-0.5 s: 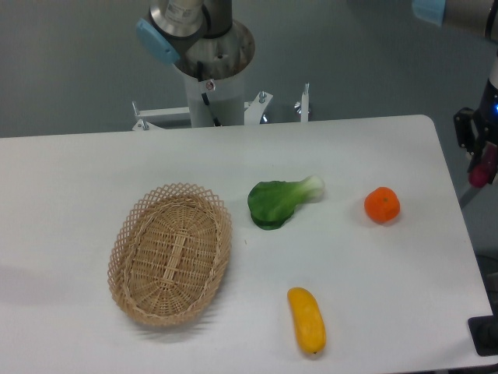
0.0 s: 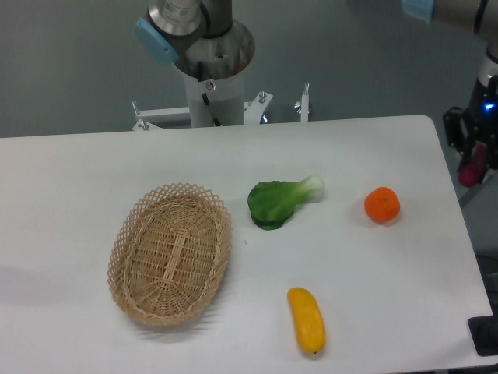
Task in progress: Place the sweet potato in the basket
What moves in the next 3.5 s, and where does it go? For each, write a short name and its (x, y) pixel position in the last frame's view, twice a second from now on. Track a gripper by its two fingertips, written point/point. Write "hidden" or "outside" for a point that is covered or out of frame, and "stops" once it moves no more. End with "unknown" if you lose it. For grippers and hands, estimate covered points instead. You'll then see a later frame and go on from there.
purple sweet potato: (473, 165) (388, 202) (303, 238) (223, 250) (186, 248) (169, 247) (166, 255) (167, 257)
gripper: (485, 177)/(469, 170) (417, 206)/(402, 199) (318, 251)/(303, 246) (224, 259)/(211, 254) (178, 266)/(168, 259) (167, 263)/(158, 256) (172, 269)/(148, 250) (201, 284)/(165, 262)

